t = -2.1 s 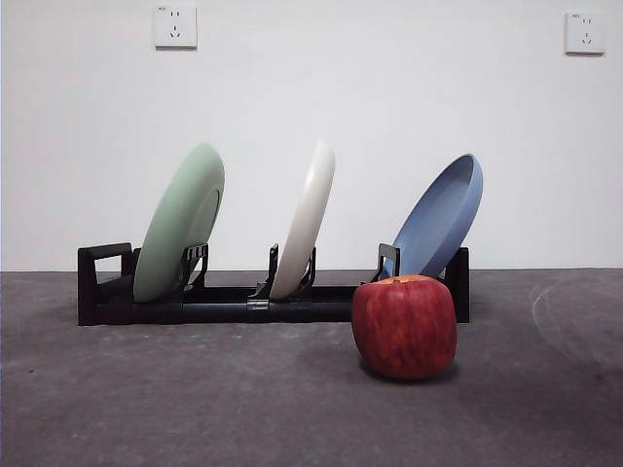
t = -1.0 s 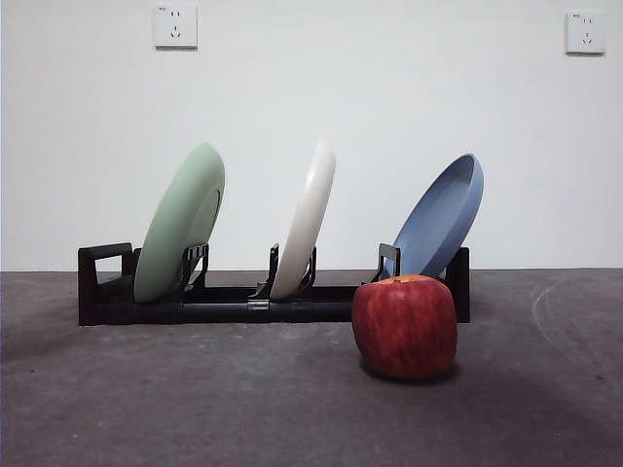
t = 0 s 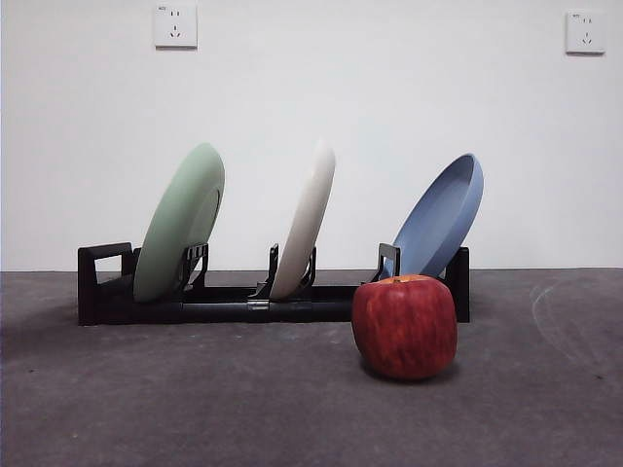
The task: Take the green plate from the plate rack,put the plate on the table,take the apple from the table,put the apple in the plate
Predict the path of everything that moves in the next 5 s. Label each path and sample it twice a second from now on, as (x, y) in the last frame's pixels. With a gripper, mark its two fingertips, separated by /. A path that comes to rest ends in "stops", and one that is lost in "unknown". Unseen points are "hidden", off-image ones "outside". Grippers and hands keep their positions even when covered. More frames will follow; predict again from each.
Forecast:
green plate: (180, 222) (180, 222) (180, 222) (180, 222) (180, 222) (179, 220) (189, 176) (219, 78) hidden hidden (78, 211)
left gripper: outside outside (73, 14)/(125, 1) (153, 64)/(209, 25) (174, 162)/(231, 144) (183, 167)/(219, 163) (208, 118)/(223, 124) (228, 19)/(241, 24) outside outside (131, 161)/(149, 179)

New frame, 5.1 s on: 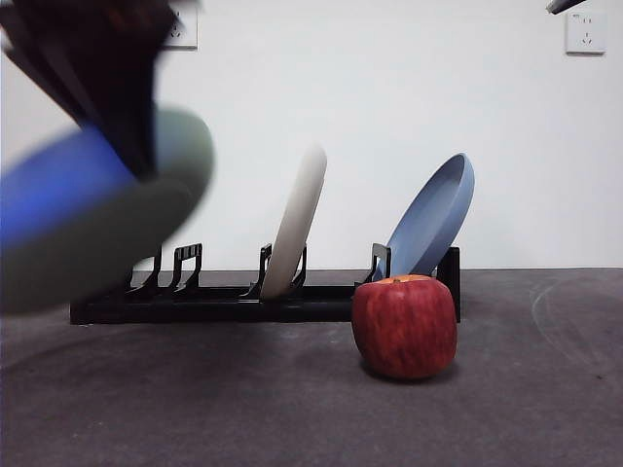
green plate: (78, 211) (112, 323) (127, 342) (131, 370) stops
red apple: (404, 327) (404, 327) (404, 327) (404, 327) (404, 327) (404, 327) (404, 327) (404, 327) (406, 325) (346, 227) (185, 149)
left gripper: (131, 161)/(149, 179) (172, 319)/(184, 340) (187, 338)/(206, 363) (193, 368)/(228, 391) (211, 146)/(279, 136) outside outside outside outside outside outside
right gripper: (485, 0)/(550, 11) (485, 0)/(550, 11) (488, 0)/(554, 14) (488, 0)/(555, 14) (499, 0)/(570, 20) (526, 12)/(614, 98) (411, 141)/(516, 187) (351, 246)/(460, 259) (356, 296)/(452, 291) (302, 219)/(389, 221) (133, 133)/(239, 154)

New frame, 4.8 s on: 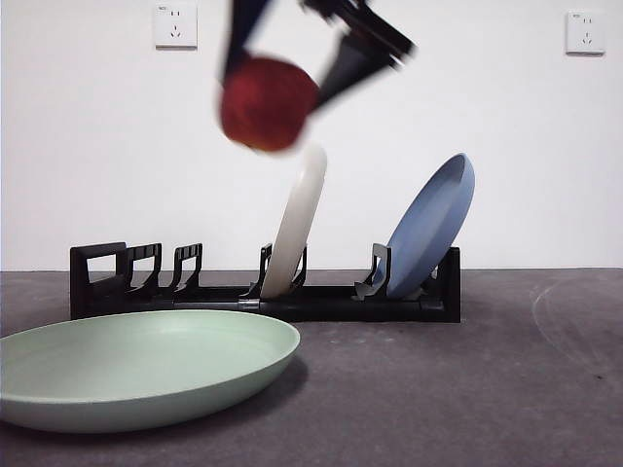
red apple: (268, 103) (90, 205) (143, 324) (141, 329) stops
right gripper: (224, 86)/(311, 109) (27, 190)/(155, 208) (86, 325)/(198, 305) (80, 338)/(206, 322) (112, 197)/(238, 207) (214, 0)/(332, 3) outside outside outside outside outside

